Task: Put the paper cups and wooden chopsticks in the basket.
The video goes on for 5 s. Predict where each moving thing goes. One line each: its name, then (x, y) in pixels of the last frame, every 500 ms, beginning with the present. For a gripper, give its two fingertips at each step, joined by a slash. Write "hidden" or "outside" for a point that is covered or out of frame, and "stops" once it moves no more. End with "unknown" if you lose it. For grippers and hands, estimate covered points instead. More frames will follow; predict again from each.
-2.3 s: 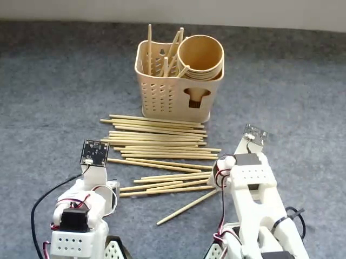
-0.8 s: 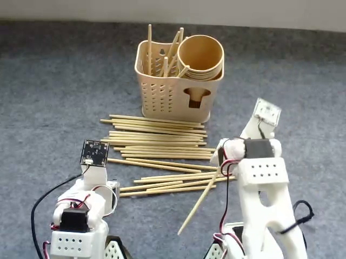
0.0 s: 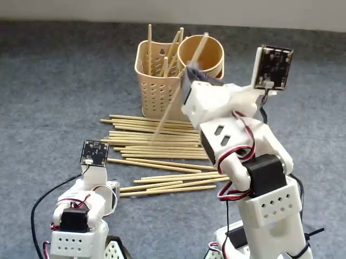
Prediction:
wooden chopstick: (178, 89) (163, 35) (159, 35) (162, 47) (166, 55) (170, 62) stops
right gripper: (187, 66)/(194, 65) (171, 6)/(179, 6) (160, 8)/(167, 7) (163, 35)/(172, 34) (182, 77)/(194, 74) (199, 119)/(214, 115) (212, 163)/(228, 163) (218, 176)/(234, 178) (220, 175)/(235, 179) (224, 175)/(238, 178) (228, 174)/(241, 178)

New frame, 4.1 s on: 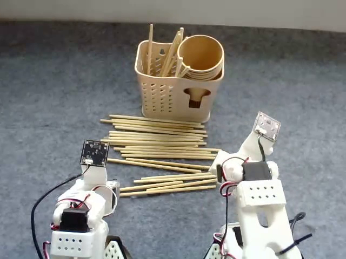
wooden chopstick: (196, 183) (197, 182) (199, 181) (200, 180) (200, 189) (202, 203) (203, 201) (196, 187) (182, 151) (169, 85) (160, 25)
wooden chopstick: (165, 191) (165, 191) (165, 191) (166, 192) (173, 211) (184, 237) stops
right gripper: (221, 175)/(235, 179) (225, 175)/(238, 178) (228, 174)/(241, 178) (231, 173)/(242, 177) (230, 175)/(238, 178) (226, 179)/(233, 181) (222, 173)/(229, 174) (213, 154)/(219, 155) (198, 115)/(204, 115) (183, 53)/(190, 54) (175, 11)/(183, 12)

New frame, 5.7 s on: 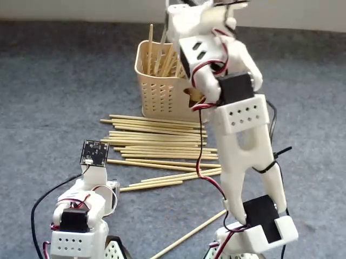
wooden chopstick: (165, 30) (162, 58) (163, 59) stops
wooden chopstick: (185, 237) (185, 237) (185, 237) (185, 237) (185, 237) (185, 237) (185, 237) (185, 237) (186, 233) (184, 219) (175, 198)
right gripper: (170, 0)/(178, 0) (159, 39)/(167, 38) (167, 74)/(180, 72) (177, 111)/(194, 107) (192, 154)/(209, 150) (200, 187)/(216, 184) (205, 209)/(219, 206) (207, 218)/(219, 216) (204, 214)/(213, 213) (197, 197)/(203, 197) (187, 171)/(193, 171)

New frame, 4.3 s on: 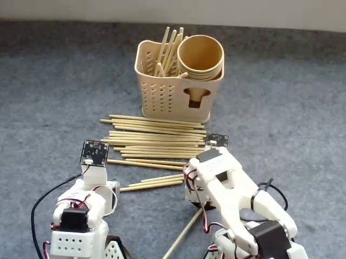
wooden chopstick: (188, 228) (178, 207) (169, 186) (153, 161) (154, 129) (150, 78) (161, 49) (167, 40) (161, 51) (158, 58) (157, 63)
right gripper: (201, 208)/(207, 208) (191, 181)/(197, 181) (181, 154)/(187, 154) (163, 125)/(169, 125) (155, 93)/(163, 91) (146, 41)/(155, 39) (160, 13)/(169, 12) (169, 3)/(178, 3) (162, 16)/(171, 15) (155, 34)/(163, 32) (153, 45)/(166, 39)

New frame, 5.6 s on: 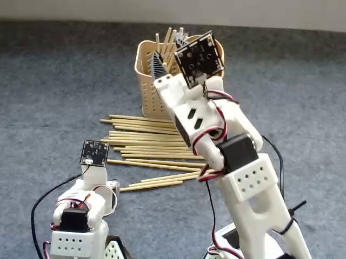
wooden chopstick: (134, 188) (134, 188) (134, 188) (134, 188) (134, 188) (137, 186) (147, 181) (162, 175) (160, 182) stops
wooden chopstick: (178, 179) (178, 179) (178, 179) (178, 179) (178, 178) (175, 173) stops
right gripper: (155, 52)/(177, 39) (163, 101)/(179, 88) (170, 151)/(182, 137) (173, 186)/(180, 172) (169, 192)/(173, 180) (169, 189)/(171, 180) (179, 192)/(181, 186) (188, 190)/(191, 185) (171, 189)/(178, 178) (159, 190)/(168, 177) (160, 191)/(168, 181)

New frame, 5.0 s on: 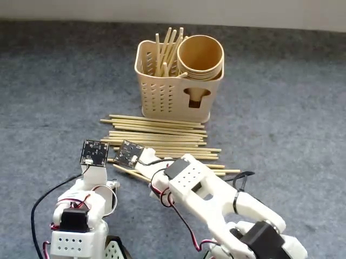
wooden chopstick: (158, 185) (159, 183) (165, 163) (171, 142) (170, 102) (168, 57) (170, 27) (174, 32) (175, 52) (176, 58) (176, 58)
right gripper: (160, 191)/(168, 181) (163, 189)/(167, 185) (171, 173)/(175, 169) (179, 158)/(184, 153) (173, 120)/(180, 117) (165, 77)/(173, 76) (164, 44)/(173, 43) (170, 36)/(177, 35) (171, 37)/(183, 32) (176, 45)/(188, 39) (184, 80)/(197, 74)

